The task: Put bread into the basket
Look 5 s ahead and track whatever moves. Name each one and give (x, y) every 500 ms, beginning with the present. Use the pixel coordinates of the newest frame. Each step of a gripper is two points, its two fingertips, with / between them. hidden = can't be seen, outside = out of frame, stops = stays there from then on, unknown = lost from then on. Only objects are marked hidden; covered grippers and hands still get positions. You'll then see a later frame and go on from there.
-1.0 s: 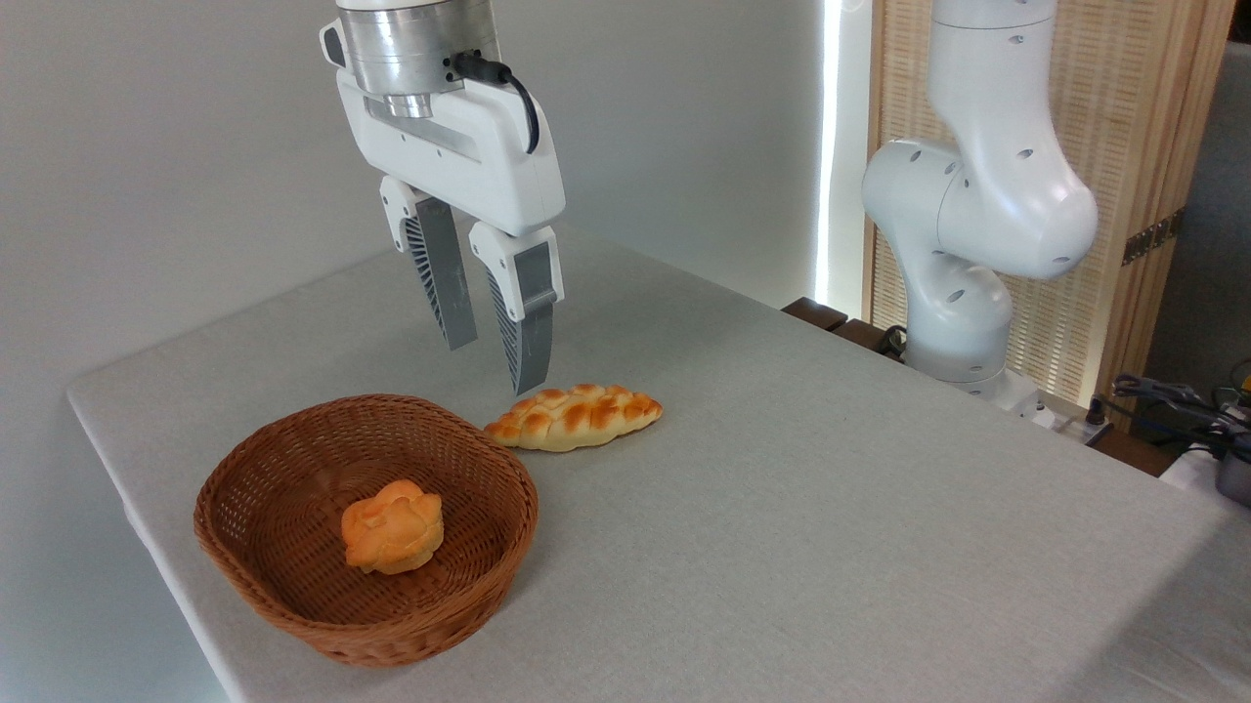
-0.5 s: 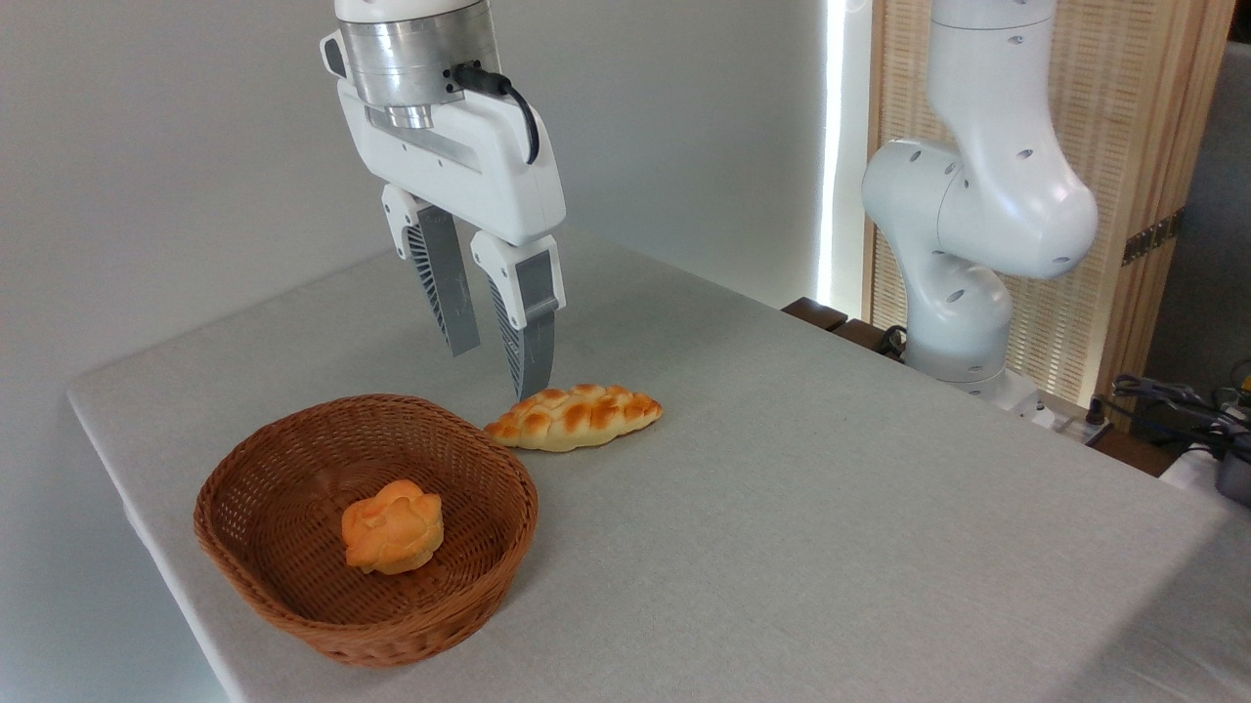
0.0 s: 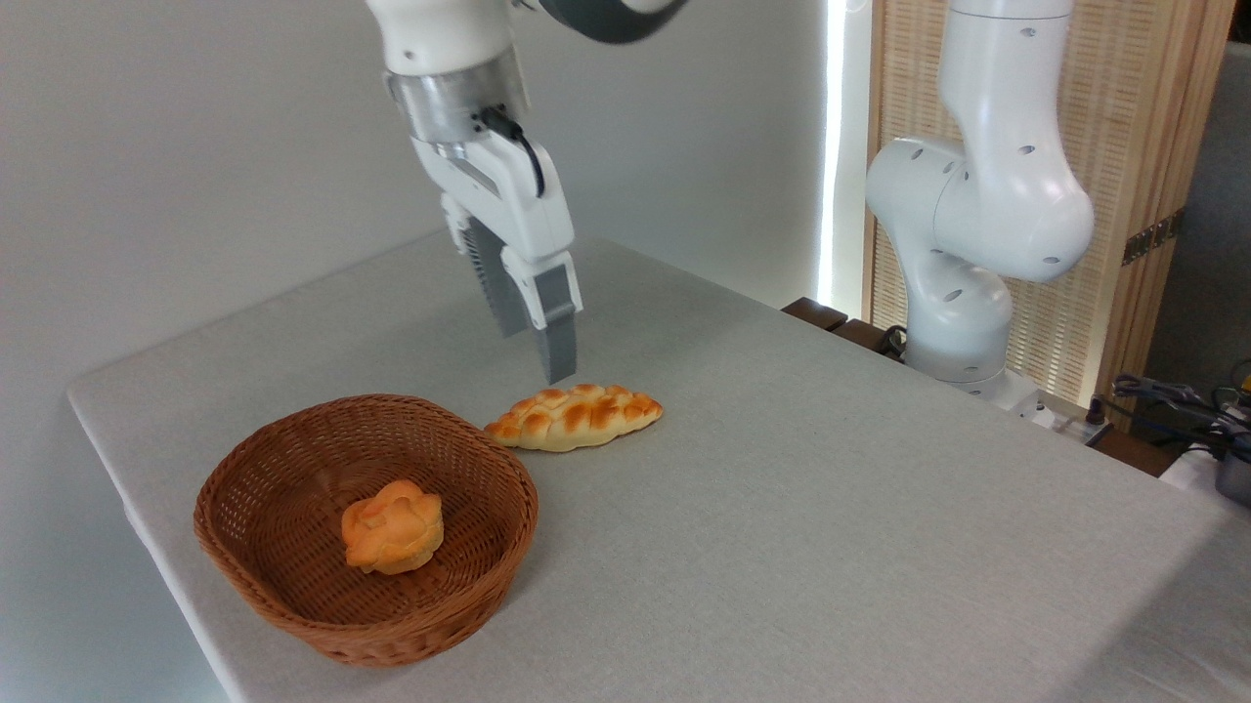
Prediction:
long braided bread: (575, 416) (575, 416) (575, 416) (575, 416) (571, 414) (543, 377) (423, 378) (325, 444) (325, 449) (332, 498) (332, 498)
white robot gripper with gray fingers: (516, 332)/(561, 379) (573, 373)/(604, 420) (575, 375)/(602, 422) (571, 396)/(592, 441) (577, 410)/(588, 434) (548, 371)/(561, 392) (432, 369)/(453, 391) (336, 430)/(365, 460) (325, 420)/(369, 476) (313, 406)/(364, 465) (451, 324)/(510, 369)

